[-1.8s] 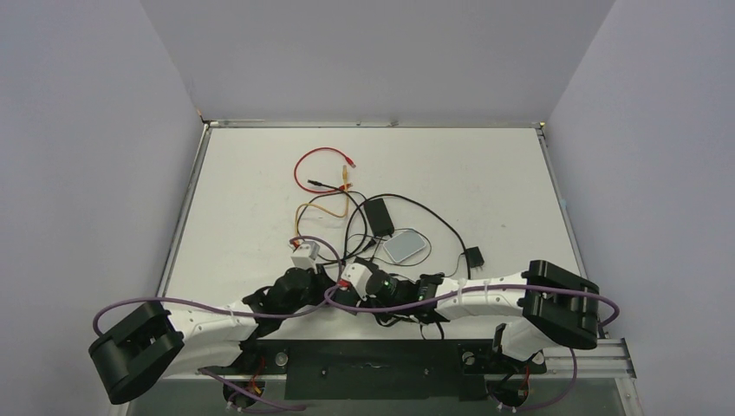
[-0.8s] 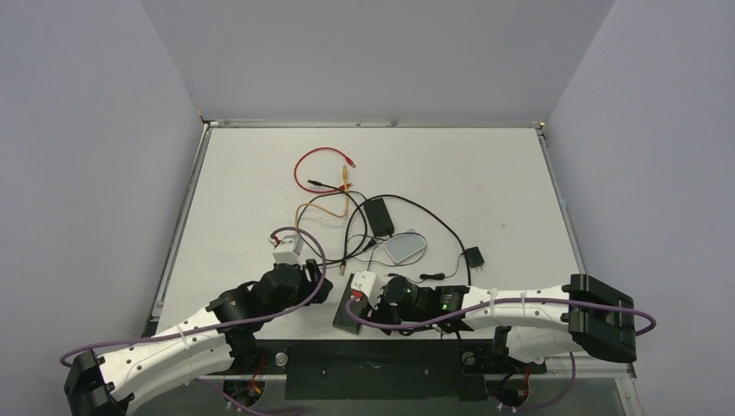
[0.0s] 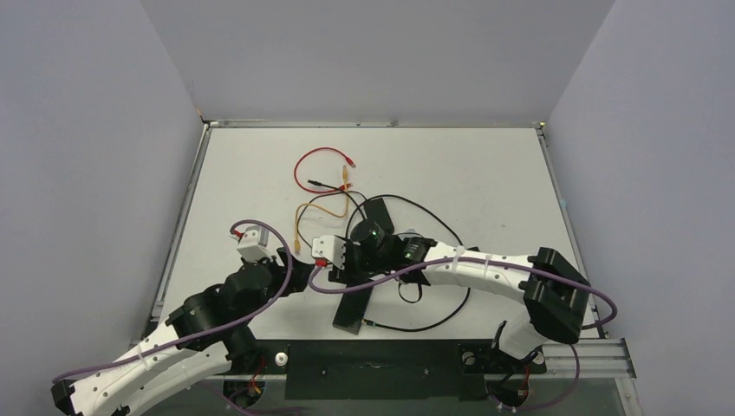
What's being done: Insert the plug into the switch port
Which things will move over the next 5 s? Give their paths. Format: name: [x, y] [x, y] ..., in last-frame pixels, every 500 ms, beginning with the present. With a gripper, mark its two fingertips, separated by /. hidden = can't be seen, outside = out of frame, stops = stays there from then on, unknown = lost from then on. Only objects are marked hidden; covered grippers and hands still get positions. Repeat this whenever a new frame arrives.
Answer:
short black ethernet cable: [349, 223] [349, 223] [349, 223] [349, 223] [351, 218] [367, 203] [393, 186] [434, 190] [420, 237] stops
robot's left gripper: [289, 268]/[310, 265] [279, 269]/[299, 265] [278, 269]/[298, 265] [278, 269]/[298, 266] [278, 269]/[298, 266] [264, 266]/[280, 262] [268, 265]/[284, 261] [287, 261]/[304, 259] [318, 263]/[333, 264] [337, 265]/[349, 266] [342, 266]/[352, 269]
robot's right gripper: [337, 276]/[338, 258] [334, 276]/[331, 261] [327, 270]/[325, 256] [325, 266]/[324, 258] [325, 260]/[324, 257] [330, 212]/[331, 209] [360, 178]/[362, 175] [397, 212]/[399, 208] [395, 258]/[395, 255] [387, 261]/[388, 258] [386, 266]/[387, 263]

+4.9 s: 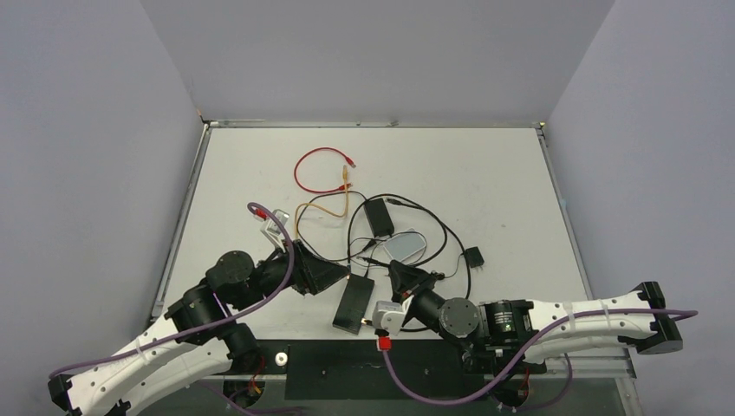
short black ethernet cable: [417, 238] [410, 238] [408, 239] [407, 240] [405, 241] [397, 245] [392, 247] [385, 249] [384, 253] stops
robot's left gripper: [340, 265]/[350, 268] [346, 269]/[356, 271] [348, 268]/[355, 268] [348, 266]/[354, 266] [350, 265]/[352, 265] [349, 264]/[351, 264] [345, 270]/[347, 272] [339, 279]/[341, 281] [333, 279]/[335, 281] stops
robot's right gripper: [389, 265]/[390, 261] [378, 267]/[379, 264] [375, 269]/[375, 267] [373, 273]/[373, 271] [373, 273]/[374, 271] [374, 271]/[378, 259] [361, 276]/[364, 258] [341, 294]/[340, 274] [342, 302]/[342, 284] [335, 297]/[335, 282] [333, 293]/[333, 288]

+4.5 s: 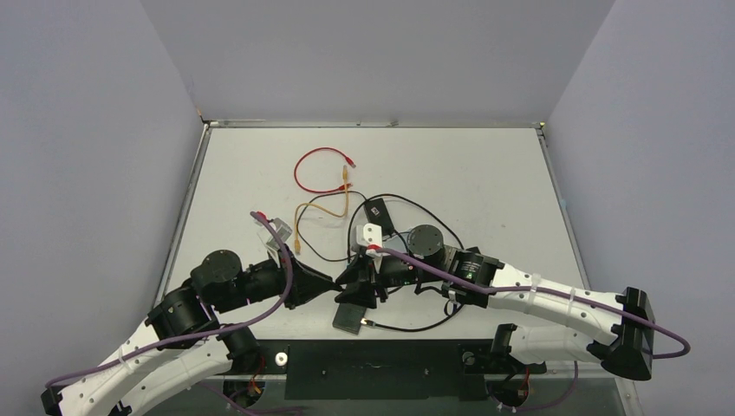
short black ethernet cable: [385, 256] [387, 258] [413, 262] [437, 271] [435, 290] [434, 295] [428, 295] [423, 294] stops
robot's left gripper: [332, 279]/[334, 282] [331, 280]/[333, 282] [323, 270]/[332, 279] [324, 268]/[337, 272] [318, 274]/[331, 275] [324, 285]/[336, 284] [328, 289]/[339, 288] [326, 295]/[337, 294] stops
robot's right gripper: [335, 297]/[335, 282] [333, 293]/[333, 288] [351, 284]/[351, 279] [376, 287]/[377, 282] [380, 299]/[382, 295] [386, 315]/[388, 311] [379, 318]/[382, 314] [367, 316]/[369, 312] stops

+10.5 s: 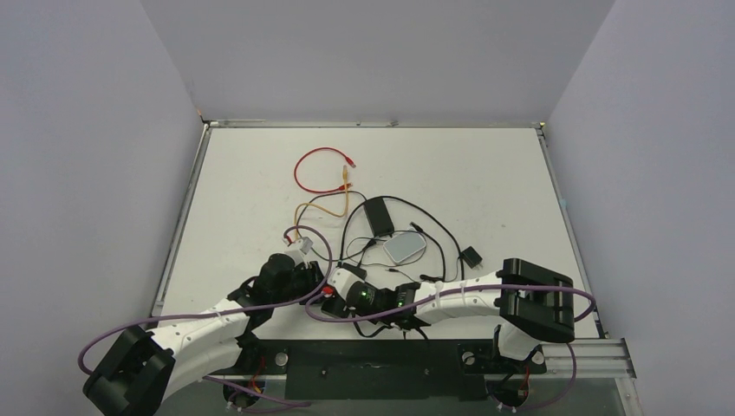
yellow ethernet cable: [323, 209] [323, 209] [323, 209] [323, 209] [323, 209] [323, 209] [323, 209] [326, 206] [330, 203] [334, 199] [351, 212]
robot's left gripper: [331, 292]/[339, 292] [332, 290]/[339, 290] [328, 296]/[336, 296] [326, 297]/[335, 297] [311, 273]/[326, 272] [289, 260]/[305, 258] [281, 267]/[297, 266] [279, 270]/[295, 268] [279, 272]/[295, 270] [285, 271]/[301, 269] [299, 263]/[314, 264]
robot's right gripper: [363, 304]/[365, 300] [363, 302]/[365, 298] [362, 307]/[364, 302] [366, 292]/[374, 279] [365, 236]/[385, 221] [329, 208]/[349, 190] [317, 223]/[329, 206] [316, 214]/[320, 209] [327, 219]/[328, 217] [336, 205]/[338, 203] [360, 220]/[362, 216]

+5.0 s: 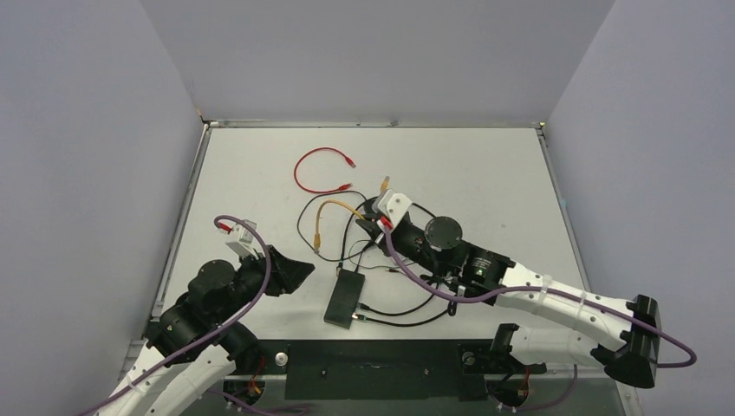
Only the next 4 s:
yellow ethernet cable: [350, 211] [366, 225] [365, 232] [367, 233] [367, 234] [368, 236] [372, 257] [377, 281] [386, 316]
robot's left gripper: [298, 264]/[313, 264] [321, 260]/[331, 264] [339, 262]/[346, 267] [344, 268]/[347, 274] [346, 273]/[347, 276] [346, 275]/[347, 276] [349, 280]/[350, 281] [347, 301]/[348, 303] [343, 320]/[346, 323]
robot's right gripper: [357, 219]/[359, 216] [377, 234]/[379, 231] [379, 243]/[381, 240] [380, 247]/[381, 243] [383, 242]/[384, 239] [383, 245]/[387, 239] [388, 259]/[399, 239] [365, 271]/[371, 242] [359, 302]/[355, 276]

